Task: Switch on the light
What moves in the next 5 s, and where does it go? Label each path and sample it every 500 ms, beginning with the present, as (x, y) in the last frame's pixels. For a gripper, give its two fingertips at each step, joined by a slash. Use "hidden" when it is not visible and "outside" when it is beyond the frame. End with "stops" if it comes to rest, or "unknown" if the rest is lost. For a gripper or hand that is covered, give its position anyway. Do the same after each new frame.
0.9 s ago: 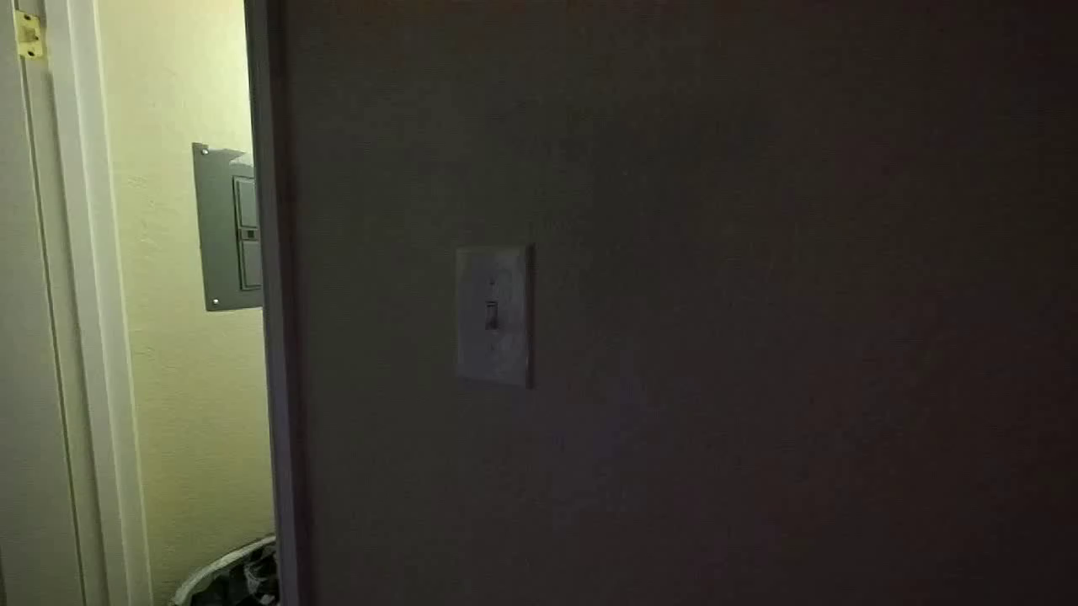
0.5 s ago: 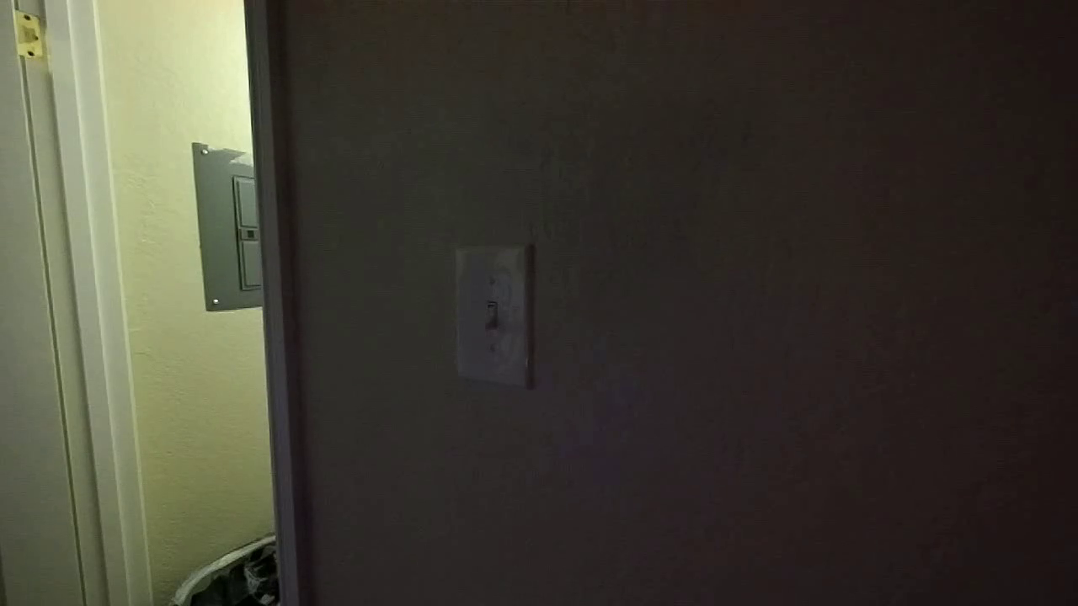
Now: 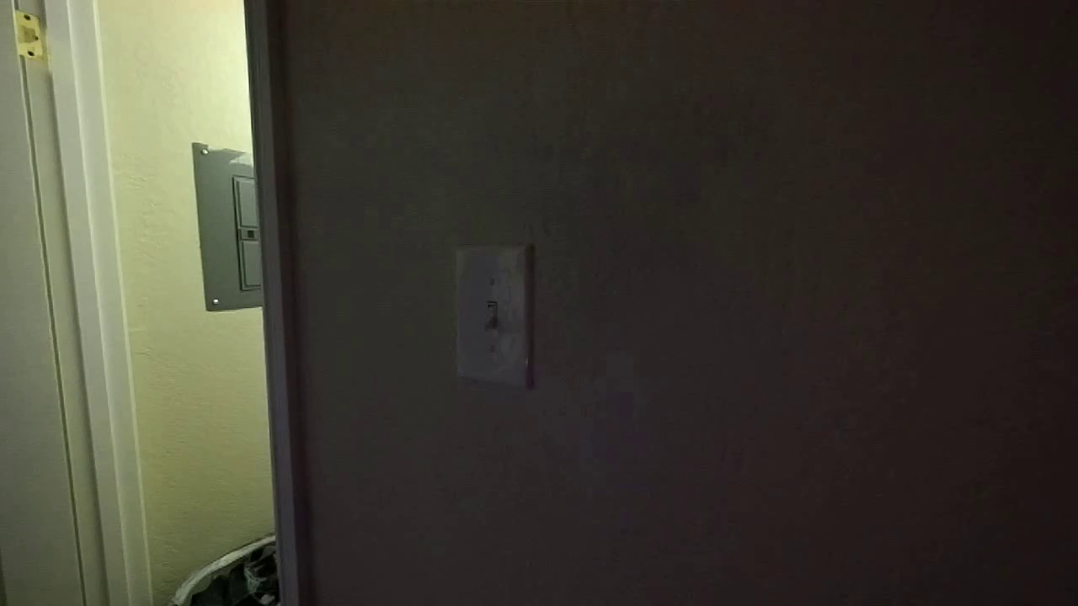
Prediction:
gripper: outside outside (75, 389)/(35, 373) (140, 386)/(96, 366) (304, 394)/(244, 367) (428, 374)/(359, 358) (489, 370)/(426, 359) (524, 361)/(495, 357) (503, 358)/(501, 357) (514, 338)/(511, 337) (513, 305)/(509, 304)

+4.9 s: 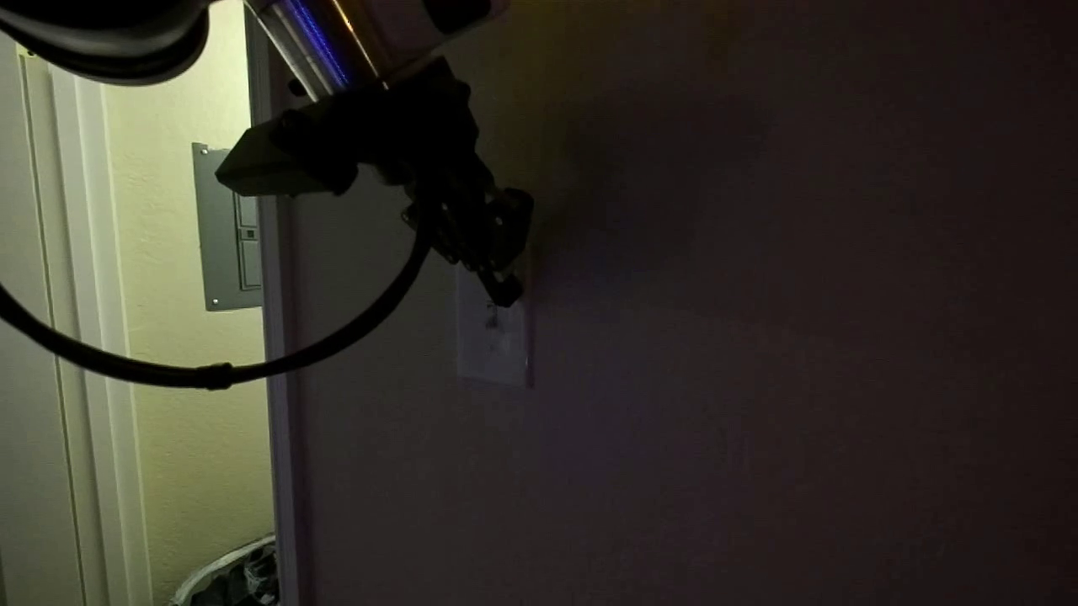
gripper: (514, 302)/(510, 301) (485, 343)/(482, 342) (481, 339)/(478, 338) (482, 364)/(478, 362) (502, 334)/(498, 333) (503, 332)/(500, 331) (504, 349)/(500, 348) (492, 355)/(488, 353) (492, 354)/(488, 353) (492, 329)/(488, 328) (466, 343)/(462, 342)

